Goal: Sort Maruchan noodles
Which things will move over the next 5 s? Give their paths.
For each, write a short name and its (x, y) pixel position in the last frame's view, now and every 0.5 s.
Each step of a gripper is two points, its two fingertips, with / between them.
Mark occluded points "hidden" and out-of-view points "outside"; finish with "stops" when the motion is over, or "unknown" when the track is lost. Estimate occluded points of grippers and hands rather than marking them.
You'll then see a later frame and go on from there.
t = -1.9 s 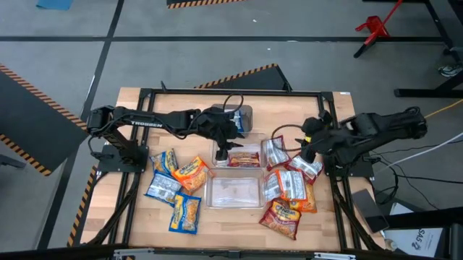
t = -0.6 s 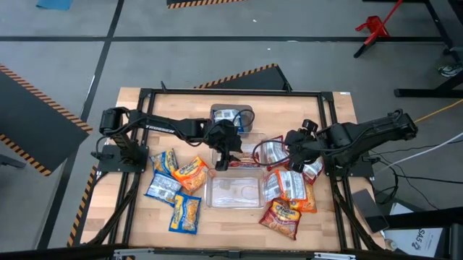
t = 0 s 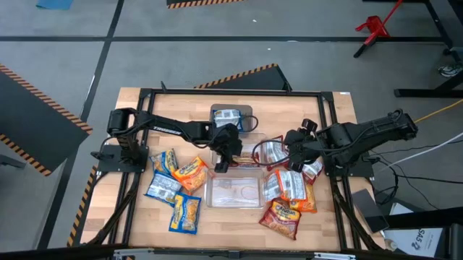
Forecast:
robot's left gripper: (240, 157)/(238, 164) (238, 155)/(236, 162) (237, 149)/(236, 155) (239, 158)/(238, 164) (243, 155)/(242, 159) (241, 160)/(241, 163) (244, 157)/(243, 161) (230, 147)/(230, 151) (196, 148)/(198, 155) (185, 152)/(190, 161) (189, 159)/(194, 167)

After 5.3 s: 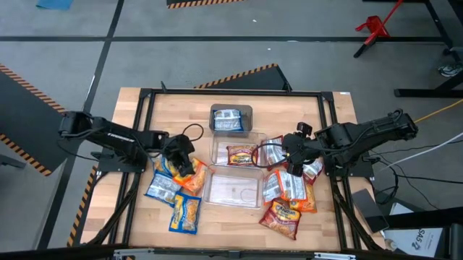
orange Maruchan noodle packet: (190, 175) (191, 175) (191, 176) (191, 177) (190, 175) (192, 160) (206, 157) (224, 170) (226, 177) (227, 179) (226, 183)
robot's left gripper: (191, 167)/(195, 174) (193, 169)/(195, 172) (193, 172)/(194, 172) (195, 171)/(195, 171) (191, 168)/(191, 168) (190, 157)/(190, 157) (205, 146)/(205, 146) (224, 165)/(224, 165) (228, 174)/(228, 174) (228, 176)/(228, 177) (227, 181)/(227, 181)

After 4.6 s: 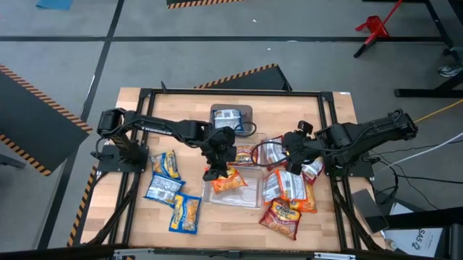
robot's left gripper: (227, 178)/(227, 178) (228, 182)/(228, 183) (229, 185)/(229, 185) (225, 187)/(225, 188) (225, 184)/(223, 189) (231, 173)/(229, 177) (230, 177)/(230, 177) (230, 177)/(230, 178) (231, 180)/(231, 180) (229, 181)/(229, 181) (232, 177)/(232, 177)

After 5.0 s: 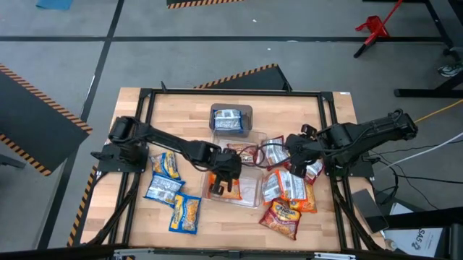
orange Maruchan noodle packet: (292, 186) (292, 186) (292, 186) (294, 181) (295, 180) (291, 181) (285, 178) (278, 175) (272, 171) (267, 171) (262, 170)
robot's left gripper: (232, 177)/(232, 177) (234, 165)/(233, 169) (229, 161)/(227, 168) (229, 162)/(227, 169) (229, 159)/(228, 166) (233, 158)/(231, 165) (242, 162)/(239, 169) (241, 153)/(236, 164) (254, 151)/(248, 168) (258, 158)/(249, 175) (258, 158)/(249, 176)
robot's right gripper: (288, 158)/(291, 147) (294, 191)/(294, 180) (287, 199)/(289, 181) (291, 195)/(296, 178) (294, 185)/(296, 180) (289, 184)/(289, 184) (289, 167)/(289, 167) (288, 169)/(288, 169) (274, 173)/(274, 173) (269, 176)/(269, 176) (264, 172)/(264, 172)

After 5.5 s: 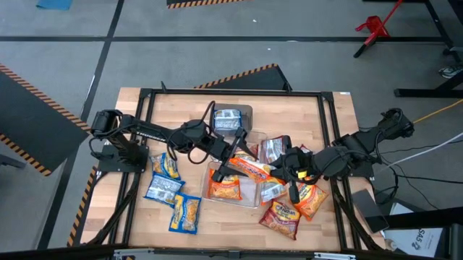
orange Maruchan noodle packet: (257, 170) (256, 169) (256, 168) (254, 169) (249, 171) (241, 177) (239, 177) (231, 178) (226, 173) stops
robot's left gripper: (258, 160)/(250, 176) (257, 162)/(251, 173) (256, 163)/(254, 169) (257, 163)/(256, 168) (247, 167)/(247, 171) (240, 176)/(241, 178) (238, 177)/(239, 179) (230, 181)/(231, 183) (226, 177)/(228, 179) (222, 176)/(224, 177) (222, 177)/(224, 178)
robot's right gripper: (260, 172)/(260, 172) (260, 174)/(260, 170) (264, 183)/(262, 170) (281, 173)/(280, 161) (286, 167)/(286, 155) stops

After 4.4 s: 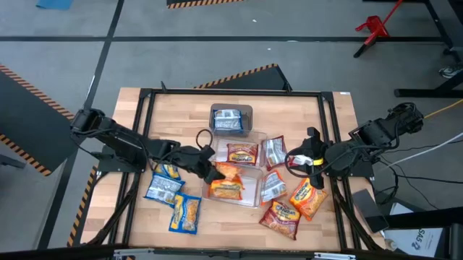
orange Maruchan noodle packet: (225, 173) (224, 173) (224, 175) (222, 178) (220, 181) stops
robot's left gripper: (224, 177)/(225, 178) (222, 177)/(224, 178) (222, 177)/(224, 179) (221, 176)/(224, 181) (219, 176)/(221, 180) (216, 175)/(219, 179) (214, 172)/(217, 175) (219, 164)/(221, 165) (229, 151)/(228, 152) stops
robot's right gripper: (289, 168)/(289, 156) (288, 167)/(289, 156) (288, 167)/(289, 155) (288, 167)/(289, 155) (273, 172)/(273, 159) (248, 173)/(247, 161) (233, 175)/(232, 165) (232, 172)/(232, 162) (224, 175)/(223, 165) (227, 184)/(226, 175) (230, 177)/(231, 168)

